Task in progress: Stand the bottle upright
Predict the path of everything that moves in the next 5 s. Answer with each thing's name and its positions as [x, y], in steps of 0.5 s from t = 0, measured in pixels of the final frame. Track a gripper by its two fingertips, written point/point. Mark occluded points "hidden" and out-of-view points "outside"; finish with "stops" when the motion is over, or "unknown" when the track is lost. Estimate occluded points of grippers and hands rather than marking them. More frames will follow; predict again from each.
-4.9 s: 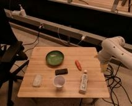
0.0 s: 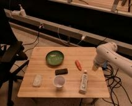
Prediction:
clear plastic bottle with white label: [84, 83] [84, 83] [84, 83] [84, 83] [84, 84] [84, 84] [84, 84] [85, 84] [85, 84] [85, 84] [85, 85]
robot's right gripper: [93, 72]/[96, 66] [90, 73]/[98, 65] [87, 73]/[96, 68] [88, 73]/[93, 68] [86, 73]/[94, 69] [83, 71]/[94, 69] [80, 72]/[91, 71] [82, 73]/[89, 72] [82, 73]/[88, 72] [83, 71]/[89, 70] [81, 73]/[87, 72]

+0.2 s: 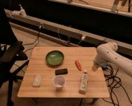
clear plastic bottle with white label: [84, 83] [84, 83] [84, 83] [84, 83] [84, 84] [84, 84] [85, 84] [85, 84] [85, 84] [85, 84] [85, 87]
robot's right gripper: [92, 72]/[97, 65] [88, 72]/[98, 66] [89, 73]/[94, 68] [87, 72]/[93, 69] [84, 72]/[95, 68] [82, 71]/[93, 69] [81, 72]/[90, 72] [83, 73]/[89, 72] [82, 73]/[88, 72] [81, 72]/[87, 71] [82, 74]/[89, 73]

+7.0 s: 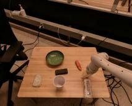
clear plastic bottle with white label: [88, 90] [88, 87] [89, 85] [89, 82] [89, 79] [89, 77] [90, 74] [86, 70] [85, 68] [85, 66] [85, 65]
robot's right gripper: [83, 77]/[92, 75] [81, 77]/[93, 75] [84, 78]/[91, 76] [87, 77]/[88, 76] [88, 70]/[88, 70] [86, 64]/[92, 63] [87, 62]/[92, 61] [90, 59]/[91, 59] [88, 60]/[89, 60] [88, 59]/[89, 58] [89, 54]/[90, 54]

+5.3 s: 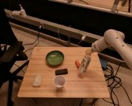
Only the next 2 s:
clear plastic bottle with white label: [85, 64] [88, 65] [88, 62] [89, 61] [89, 61]
robot's right gripper: [87, 54]/[90, 53] [88, 55]/[91, 54] [89, 53]/[90, 52] [90, 52]/[91, 51] [90, 51]/[93, 51]

